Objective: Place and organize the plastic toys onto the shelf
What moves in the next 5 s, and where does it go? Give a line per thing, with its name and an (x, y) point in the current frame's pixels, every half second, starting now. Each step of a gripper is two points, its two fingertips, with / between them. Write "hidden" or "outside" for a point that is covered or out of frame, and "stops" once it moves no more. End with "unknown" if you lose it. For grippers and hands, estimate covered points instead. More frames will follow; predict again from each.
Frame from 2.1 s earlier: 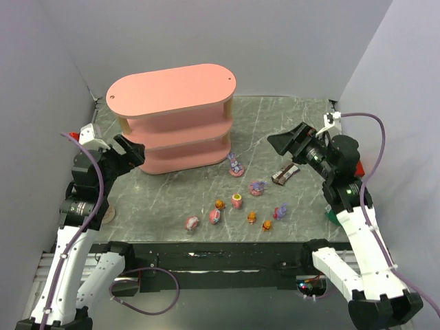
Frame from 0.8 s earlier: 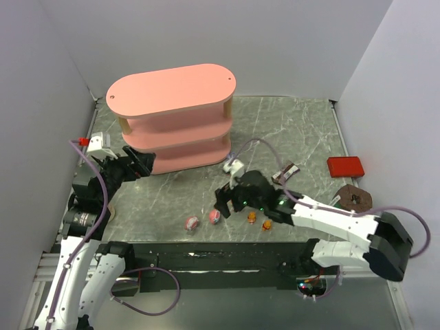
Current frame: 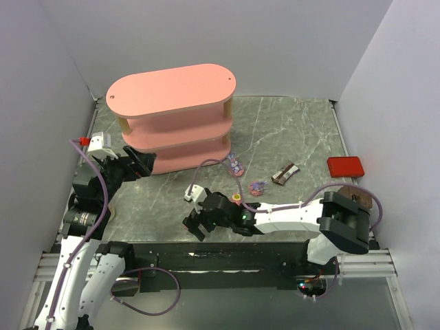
robot's right gripper: (189, 230)/(202, 210) (186, 230)/(199, 211) (184, 229)/(197, 212) (186, 225)/(196, 213) (182, 205)/(194, 193) (203, 147)/(219, 140) (207, 141)/(223, 136) (207, 134)/(224, 129) (204, 129)/(221, 125) stops

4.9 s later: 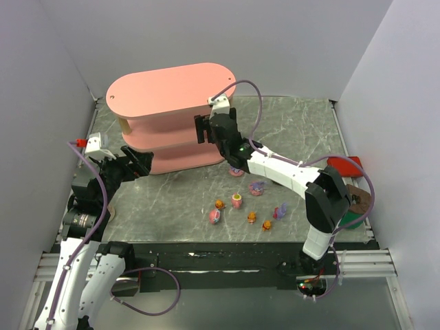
robot's right gripper: (201, 128)/(223, 123) (204, 134)/(227, 127) (211, 149)/(233, 140) (209, 222)/(220, 204) (209, 229)/(219, 211) (206, 222)/(213, 210) (187, 209)/(200, 201) (184, 207)/(197, 201) (183, 213)/(202, 201) (182, 210)/(198, 200) (184, 207)/(197, 199)

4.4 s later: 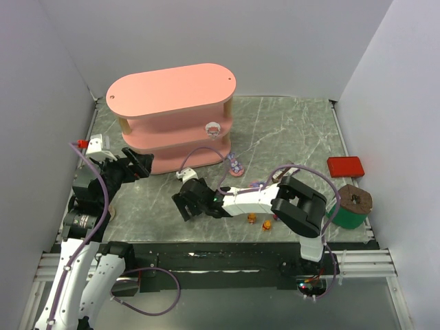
robot's right gripper: (183, 212)/(200, 200) (183, 207)/(196, 200) (179, 188)/(193, 180) (177, 150)/(193, 145) (174, 145)/(190, 139) (171, 143)/(187, 137) (171, 140)/(187, 135) (171, 137)/(187, 133) (171, 135)/(187, 131) (169, 139)/(189, 133) (167, 143)/(190, 136)

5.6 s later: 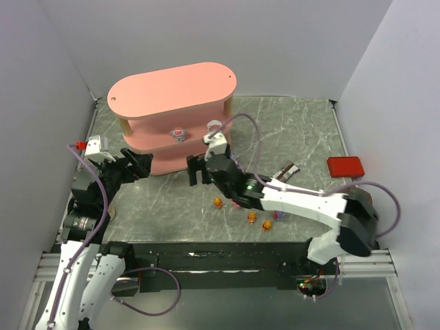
robot's left gripper: (130, 158)/(151, 154) (174, 171)/(190, 171) (228, 186)/(238, 188) (247, 204)/(250, 204) (244, 205)/(246, 205) (234, 207)/(235, 208) (228, 204)/(230, 204) (226, 207)/(230, 207) (228, 199)/(245, 203) (223, 193)/(244, 197) (220, 190)/(241, 194)
robot's right gripper: (189, 168)/(212, 160) (243, 197)/(264, 197) (259, 190)/(276, 194) (265, 191)/(281, 195) stops

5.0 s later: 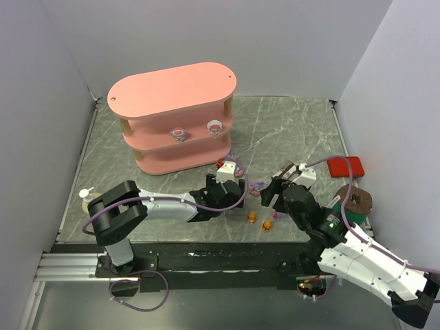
robot's left gripper: (221, 190)/(241, 194) (219, 190)/(239, 194) (202, 175)/(223, 175) (200, 180)/(220, 179) (202, 181)/(221, 181) (205, 186)/(224, 187) (209, 187)/(228, 189) (218, 188)/(238, 195) (221, 191)/(239, 200) (225, 193)/(237, 198) (206, 173)/(220, 174)
robot's right gripper: (262, 191)/(282, 196) (259, 193)/(278, 196) (242, 200)/(245, 200) (226, 205)/(227, 205) (224, 206)/(224, 206) (229, 203)/(229, 203) (232, 203)/(234, 203) (240, 198)/(257, 199) (247, 199)/(267, 200) stops

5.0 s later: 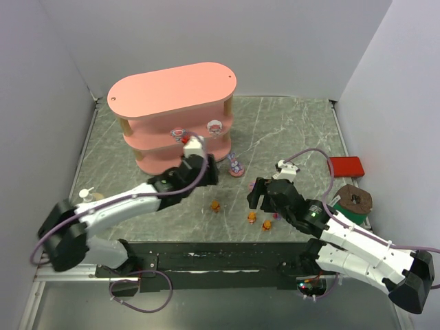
robot's left gripper: (202, 170)/(217, 171) (155, 160)/(170, 154) (137, 151)/(151, 144) (137, 146)/(151, 139) (136, 144)/(150, 137) (138, 142)/(151, 135) (137, 142)/(152, 134) (135, 142)/(152, 133) (134, 144)/(154, 134) (132, 145)/(154, 135) (124, 156)/(147, 148)
robot's right gripper: (249, 197)/(268, 198) (249, 196)/(268, 198) (250, 195)/(269, 197) (250, 195)/(270, 197) (250, 195)/(270, 197) (250, 195)/(270, 197) (251, 195)/(270, 197) (251, 195)/(271, 196) (251, 195)/(271, 197) (245, 197)/(266, 196) (216, 206)/(235, 198)

